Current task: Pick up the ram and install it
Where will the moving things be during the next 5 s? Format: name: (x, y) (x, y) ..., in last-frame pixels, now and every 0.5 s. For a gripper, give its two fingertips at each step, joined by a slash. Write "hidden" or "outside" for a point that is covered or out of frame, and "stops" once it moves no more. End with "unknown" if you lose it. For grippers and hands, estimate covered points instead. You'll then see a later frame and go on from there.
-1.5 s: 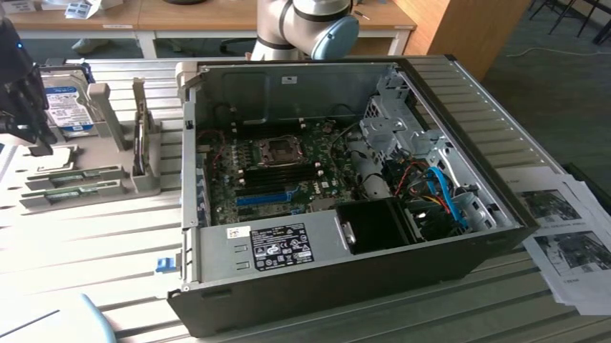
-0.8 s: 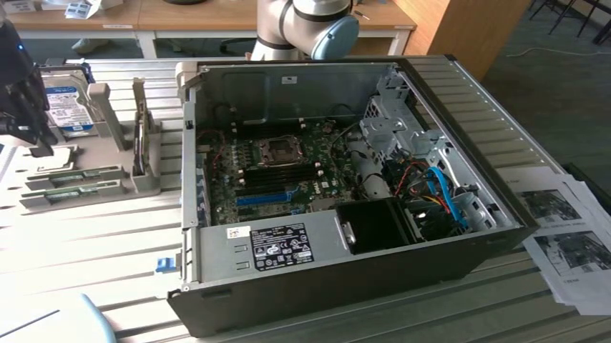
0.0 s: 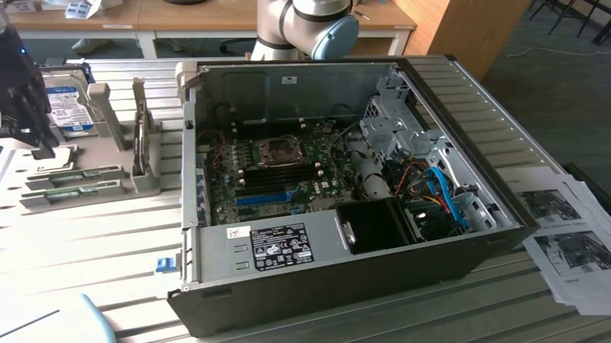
black robot gripper: (44, 159)/(47, 151) (45, 160)/(48, 151) (46, 161)/(48, 152) (46, 162)/(49, 153) (47, 163)/(50, 154) (48, 164)/(51, 156) (48, 165)/(51, 157) (49, 166)/(52, 157) (50, 167)/(53, 159) stops

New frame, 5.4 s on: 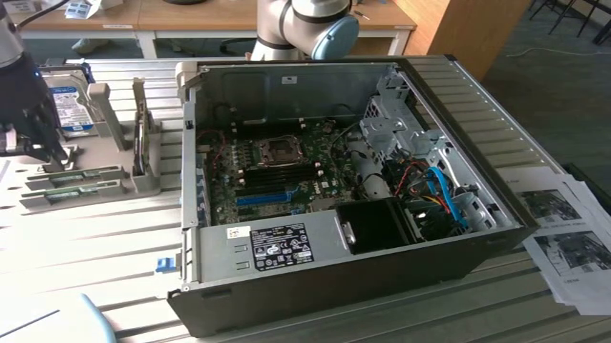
black robot gripper: (53, 171)/(56, 163) (55, 173)/(58, 165) (56, 175)/(59, 166) (57, 176)/(60, 168) (58, 178)/(61, 169) (59, 180)/(62, 171) (60, 181)/(63, 173) (61, 183)/(64, 174) (62, 184)/(65, 176) stops

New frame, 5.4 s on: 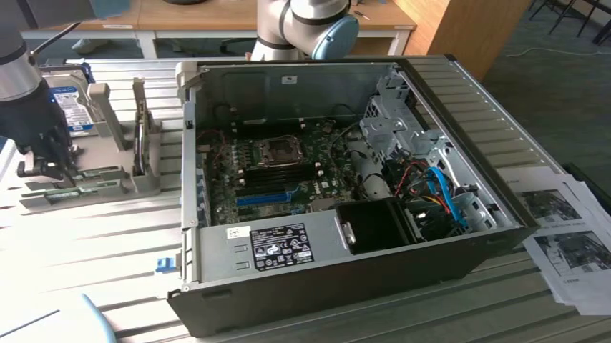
black robot gripper: (65, 188)/(68, 179) (66, 189)/(69, 180) (67, 190)/(70, 181) (69, 191)/(71, 183) (70, 192)/(73, 184) (71, 193)/(74, 184) (72, 193)/(75, 185) (74, 193)/(76, 185) (75, 193)/(78, 185) stops

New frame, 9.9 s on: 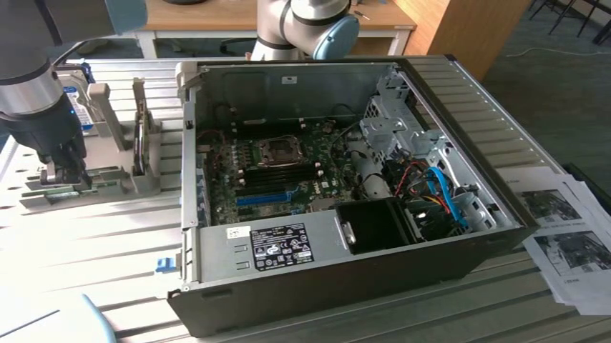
green RAM stick: (72, 191) (71, 189) (70, 188) (68, 186) (67, 184) (65, 182) (63, 180) (61, 177) (60, 176) (58, 174) (56, 171)
black robot gripper: (82, 190)/(83, 188) (82, 188)/(82, 187) (81, 187)/(82, 185) (79, 186)/(80, 184) (78, 183)/(79, 182) (77, 181)/(78, 180) (76, 179)/(77, 177) (75, 176)/(76, 174) (73, 174)/(74, 172) (71, 171)/(72, 169) (70, 169)/(71, 167)

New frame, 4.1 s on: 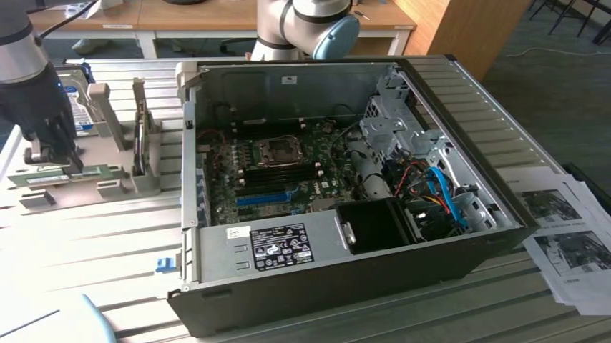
green RAM stick: (59, 175) (58, 173) (56, 171) (54, 169) (53, 167) (52, 165) (50, 163) (48, 161) (47, 159) (45, 157) (44, 155)
black robot gripper: (73, 173)/(74, 171) (71, 171)/(72, 169) (69, 168)/(70, 166) (68, 166)/(69, 164) (66, 164)/(67, 162) (65, 162)/(66, 160) (65, 161)/(66, 159) (63, 159)/(64, 157) (61, 157)/(62, 155) stops

